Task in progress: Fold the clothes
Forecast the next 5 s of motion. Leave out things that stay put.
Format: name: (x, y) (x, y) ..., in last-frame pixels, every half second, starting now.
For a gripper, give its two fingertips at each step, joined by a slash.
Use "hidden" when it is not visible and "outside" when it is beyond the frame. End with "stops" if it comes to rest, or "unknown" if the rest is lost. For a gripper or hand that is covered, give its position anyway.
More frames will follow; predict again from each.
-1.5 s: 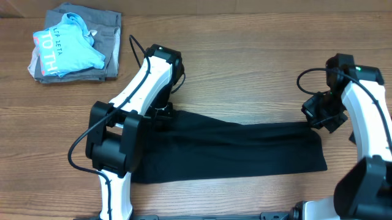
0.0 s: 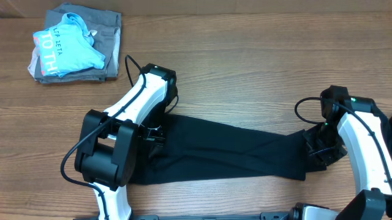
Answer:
robot's left gripper: (131, 154)/(149, 156) (141, 143)/(156, 144) (152, 143)/(156, 143) (159, 157)/(159, 157) (151, 177)/(151, 177) (159, 151)/(159, 151) (144, 157)/(144, 157) (137, 156)/(137, 156) (136, 165)/(136, 165) (138, 165)/(138, 165) (121, 142)/(141, 134)
robot's right gripper: (310, 156)/(315, 162) (291, 136)/(310, 155) (270, 126)/(287, 141) (267, 127)/(284, 141) (267, 127)/(284, 141) (271, 127)/(278, 133) (268, 138)/(271, 140) (268, 147)/(271, 149) (274, 142)/(276, 144) (286, 127)/(289, 131) (302, 94)/(310, 105)

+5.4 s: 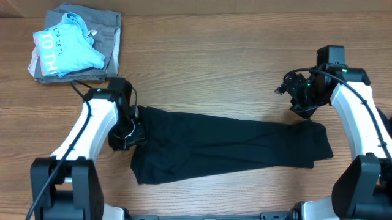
robot's left gripper: (129, 149)/(146, 145) (135, 139)/(151, 136) (142, 145)/(150, 144) (145, 155)/(145, 155) (138, 160)/(150, 157) (132, 147)/(145, 144) (135, 154)/(146, 151) (128, 159)/(138, 154) (131, 160)/(140, 155) (137, 157)/(142, 154) (136, 162)/(145, 156)

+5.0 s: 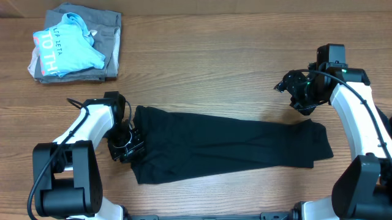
black garment: (221, 145) (221, 145) (221, 145) (221, 146) (221, 146) (221, 147) (221, 147) (221, 147) (220, 147) (203, 141) (186, 134)
robot's left gripper: (136, 162)/(145, 156) (140, 160)/(145, 157) (144, 170)/(144, 170) (143, 169)/(144, 169) (134, 175)/(137, 173) (133, 171)/(136, 169) (150, 142)/(150, 142) (169, 139)/(169, 139) (166, 142)/(166, 142) (142, 130)/(142, 130) (121, 132)/(121, 131)
robot's right gripper: (275, 89)/(291, 104) (275, 89)/(291, 104) (275, 89)/(291, 104) (275, 89)/(291, 104) (275, 89)/(291, 104) (275, 91)/(290, 105) (280, 127)/(280, 127) (282, 143)/(282, 143) (278, 141)/(279, 142) (277, 137)/(278, 138) (271, 130)/(271, 131)

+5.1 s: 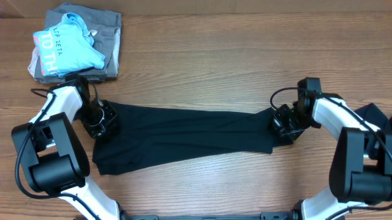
black garment: (185, 134) (173, 135) (173, 135) (173, 135) (172, 135) (171, 135) (187, 134) (199, 132) stops
robot's left gripper: (118, 132)/(119, 132) (95, 129)/(103, 122) (113, 116)/(140, 102) (121, 122)/(150, 112) (121, 121)/(150, 111) (121, 121)/(150, 111) (121, 122)/(150, 111) (123, 125)/(151, 115) stops
robot's right gripper: (271, 130)/(271, 130) (298, 103)/(300, 105) (288, 94)/(310, 112) (274, 110)/(294, 124) (260, 117)/(280, 127) (256, 134)/(259, 136) (277, 131)/(278, 131) (289, 116)/(290, 116) (253, 122)/(255, 122) (244, 126)/(257, 128) (268, 101)/(292, 111)

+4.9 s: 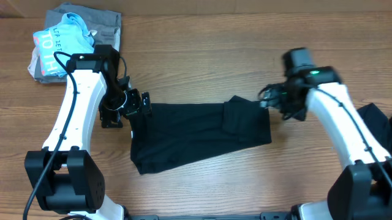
black garment: (197, 131) (197, 131) (195, 131) (203, 131) (214, 129) (215, 129) (209, 130) stops
robot's right gripper: (263, 105)/(287, 113) (263, 112)/(279, 124) (251, 119)/(263, 127) (258, 128)/(258, 128) (286, 119)/(286, 119) (261, 123)/(262, 123) (234, 125)/(235, 125) (217, 134)/(222, 134) (219, 143)/(219, 143) (232, 101)/(237, 102) (216, 113)/(217, 113)

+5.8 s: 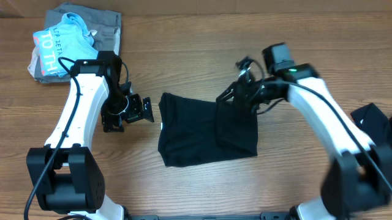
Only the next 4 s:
black garment: (206, 130) (206, 130) (210, 130) (212, 130) (212, 130) (212, 130) (213, 131) (214, 131) (182, 130)
robot's left gripper: (124, 131)/(152, 121) (124, 131)/(152, 120) (124, 130)/(152, 120) (130, 123)/(157, 114) (148, 127)/(170, 120) (163, 130)/(180, 122) (177, 135)/(192, 127) (186, 135)/(186, 135) (156, 132)/(156, 132)
robot's right gripper: (218, 102)/(221, 103) (212, 136)/(217, 137) (219, 147)/(219, 147) (224, 116)/(239, 120) (239, 105)/(261, 113) (240, 103)/(263, 111) stops

